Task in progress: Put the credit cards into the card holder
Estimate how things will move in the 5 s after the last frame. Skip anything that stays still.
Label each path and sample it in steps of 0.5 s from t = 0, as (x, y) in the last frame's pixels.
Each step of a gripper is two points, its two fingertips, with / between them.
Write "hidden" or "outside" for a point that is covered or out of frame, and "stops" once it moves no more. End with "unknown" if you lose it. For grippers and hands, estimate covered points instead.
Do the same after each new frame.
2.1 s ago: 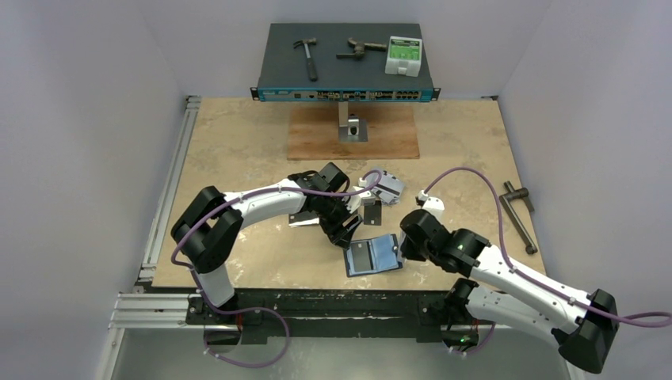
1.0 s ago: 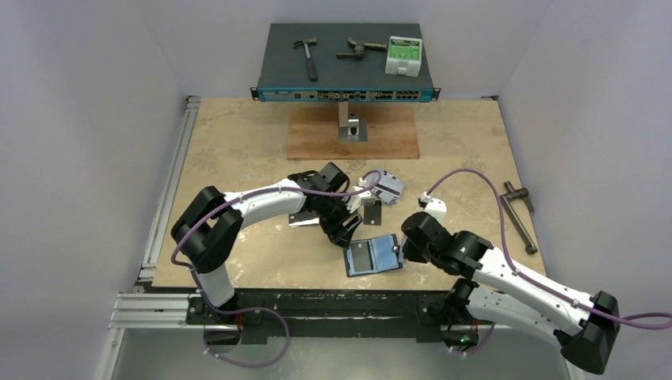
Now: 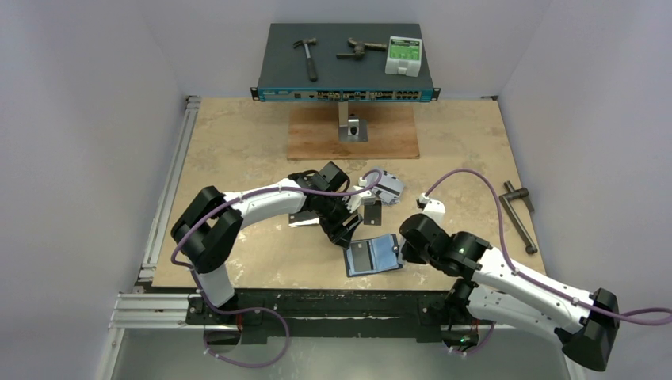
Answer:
silver credit card: (402, 250) (402, 250) hidden hidden hidden hidden hidden (386, 251) stops
robot's left gripper: (342, 235)/(349, 247) (342, 235)/(349, 247) (342, 234)/(349, 247) (342, 234)/(349, 247) (337, 229)/(343, 243) (329, 233)/(324, 251) (357, 247)/(343, 263) (358, 257)/(342, 269) (354, 259)/(347, 263) (354, 259)/(347, 264) (349, 259)/(345, 262)
robot's right gripper: (403, 249)/(405, 249) (402, 248)/(404, 248) (399, 249)/(401, 249) (384, 252)/(386, 253) (368, 258)/(370, 258) (370, 253)/(371, 253) (384, 254)/(385, 254) (382, 251)/(384, 252) stops

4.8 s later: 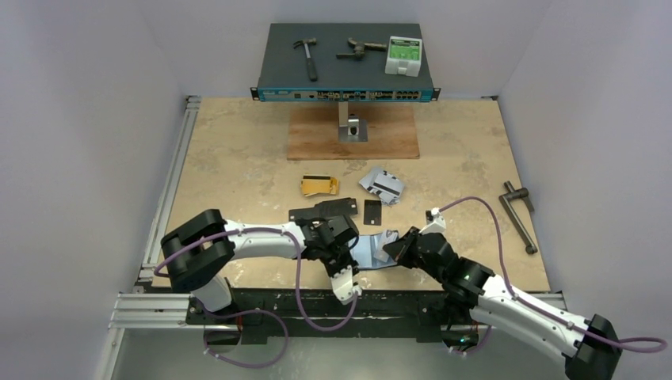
robot's left gripper: (351, 260)/(347, 263) (346, 253)/(340, 258) (355, 246)/(345, 253) (356, 248)/(346, 251) (355, 249)/(347, 251) (353, 249)/(346, 251) (353, 248)/(347, 251) (353, 249)/(347, 254) (350, 253)/(346, 260) stops
robot's right gripper: (385, 247)/(386, 247) (383, 247)/(384, 247) (382, 246)/(383, 246) (382, 248)/(383, 248) (381, 249)/(383, 250) (379, 252)/(380, 252) (376, 255)/(377, 256) (378, 254)/(379, 255) (380, 258)/(381, 258) stops

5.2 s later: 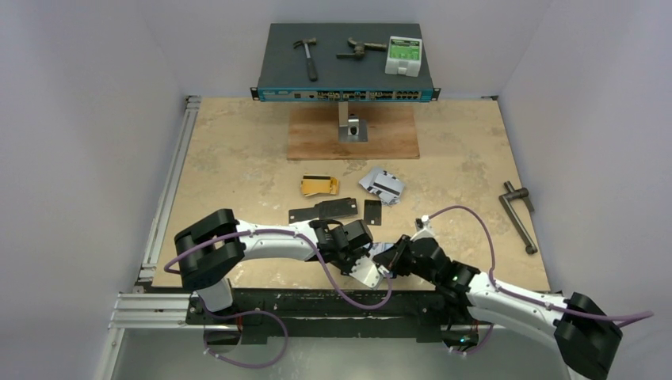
robot's left gripper: (347, 252)/(343, 258) (347, 252)/(343, 258) (348, 249)/(344, 256) (348, 249)/(344, 255) (348, 249)/(344, 256) (348, 249)/(344, 256) (346, 250)/(343, 256) (348, 253)/(345, 258) (337, 240)/(336, 244) (325, 264)/(320, 272) (348, 269)/(339, 275)
robot's right gripper: (375, 258)/(376, 259) (373, 263)/(374, 264) (372, 268)/(373, 269) (372, 263)/(373, 264) (373, 260)/(375, 262) (368, 260)/(376, 263) (361, 261)/(376, 265) (361, 264)/(378, 268) (354, 258)/(374, 262) stops

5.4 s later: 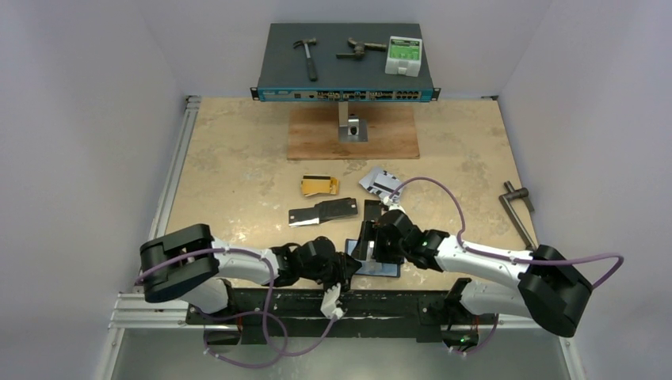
robot's left gripper: (362, 265)/(360, 266) (360, 265)/(359, 265) (359, 267)/(358, 268) (355, 257)/(351, 260) (348, 259)/(344, 261) (354, 267)/(350, 269) stops
robot's right gripper: (352, 255)/(375, 257) (355, 255)/(380, 258) (361, 258)/(389, 262) (360, 257)/(387, 260) (358, 258)/(384, 261) (352, 261)/(379, 263) (348, 261)/(375, 262) (345, 258)/(372, 260) stops

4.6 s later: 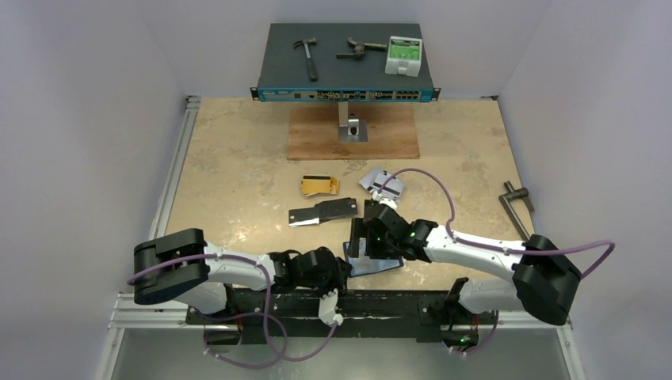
blue card holder: (373, 255) (368, 254) (368, 255) (369, 255) (369, 255) (369, 255) (369, 255) (368, 248) (364, 236) (353, 220) (337, 201)
robot's left gripper: (352, 267)/(349, 269) (351, 268)/(348, 270) (347, 264)/(344, 267) (336, 260)/(333, 263) (333, 255)/(329, 258) (330, 246)/(327, 249) (324, 234)/(322, 239) (319, 241)/(319, 246) (323, 210)/(325, 214) (327, 186)/(330, 189) (341, 195)/(343, 196)
robot's right gripper: (348, 253)/(375, 254) (339, 253)/(367, 253) (359, 241)/(391, 242) (374, 244)/(407, 244) (386, 242)/(407, 242) (393, 244)/(400, 244) (398, 246)/(400, 246) (400, 247)/(402, 247) (380, 220)/(383, 220) (358, 185)/(360, 184) (342, 164)/(344, 163)

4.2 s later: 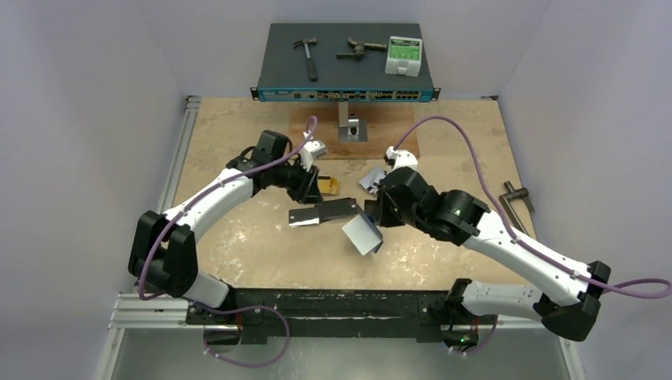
blue card holder: (363, 232) (348, 213) (332, 195) (335, 211) (345, 247) (349, 266) (349, 276) stops
robot's left gripper: (322, 199)/(324, 202) (332, 177)/(334, 180) (346, 205)/(346, 206) (340, 193)/(340, 194) (317, 184)/(317, 186) (312, 185)/(313, 187) (306, 196)/(307, 198) (302, 200)/(304, 203) stops
robot's right gripper: (374, 211)/(376, 210) (348, 179)/(350, 178) (337, 163)/(339, 162) (333, 176)/(335, 176) (343, 219)/(345, 219) (348, 244)/(349, 244) (334, 285)/(336, 284) (337, 286)/(354, 277) (338, 274)/(365, 256) (334, 290)/(357, 265) (330, 287)/(353, 262)

